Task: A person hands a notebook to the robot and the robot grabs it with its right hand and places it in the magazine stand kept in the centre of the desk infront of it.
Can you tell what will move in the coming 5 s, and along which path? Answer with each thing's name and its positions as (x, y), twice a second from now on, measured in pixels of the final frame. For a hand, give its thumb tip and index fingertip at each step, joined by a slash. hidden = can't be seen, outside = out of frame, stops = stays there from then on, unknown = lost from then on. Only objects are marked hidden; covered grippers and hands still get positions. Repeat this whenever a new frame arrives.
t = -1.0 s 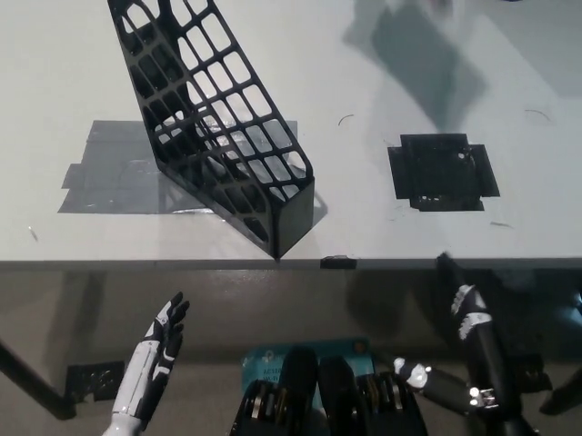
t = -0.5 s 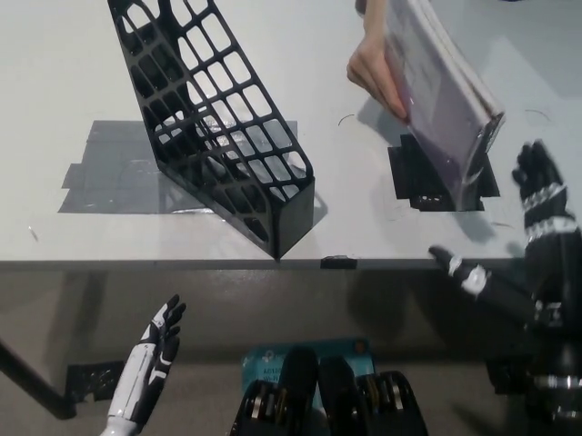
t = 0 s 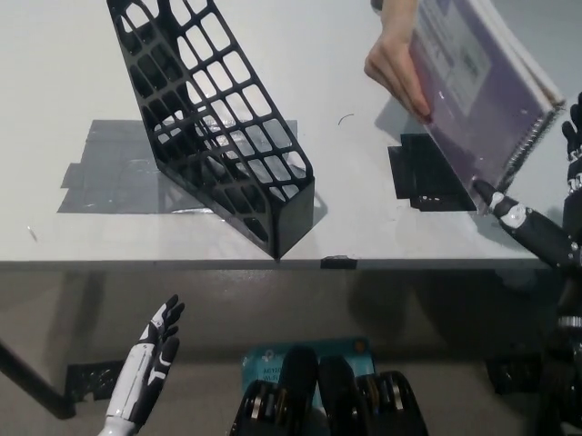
purple spiral notebook: (476, 85) (493, 98) (462, 82) (435, 94) (433, 108) (467, 69) (464, 9) (400, 11) (342, 19) (310, 27) (293, 39)
left robot hand: (176, 337)/(176, 295) (175, 337)/(176, 294) (175, 332)/(177, 289) (175, 332)/(176, 288) (175, 332)/(176, 288) (175, 329)/(176, 285) (175, 324)/(176, 280) (175, 323)/(177, 279) (175, 321)/(177, 278) (176, 318)/(178, 274) (176, 313)/(178, 269)
right robot hand: (474, 183)/(580, 94) (439, 136)/(551, 37) (421, 102)/(518, 16) (403, 116)/(482, 57) (417, 123)/(476, 81) (488, 68)/(523, 48) (506, 0)/(539, 0) (414, 0)/(456, 0) (346, 0)/(390, 0) (306, 5)/(353, 0) (284, 19)/(332, 0)
human hand: (436, 77)/(429, 121) (442, 89)/(430, 134) (407, 75)/(401, 116) (381, 83)/(378, 124) (359, 98)/(360, 142) outside outside outside outside outside outside

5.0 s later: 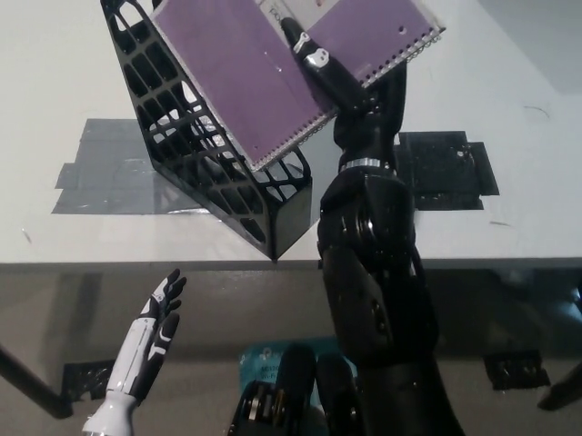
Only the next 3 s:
purple spiral notebook: (293, 39) (261, 64) (206, 111) stops
left robot hand: (176, 313)/(178, 269) (177, 312)/(179, 268) (179, 302)/(181, 257) (181, 298)/(183, 253) (185, 306)/(187, 262) (199, 358)/(203, 312) (198, 363)/(204, 318)
right robot hand: (284, 19)/(332, 0) (252, 41)/(310, 9) (227, 73)/(318, 0) (251, 32)/(374, 0) (345, 37)/(509, 0) (449, 300)/(564, 159) (387, 425)/(450, 322)

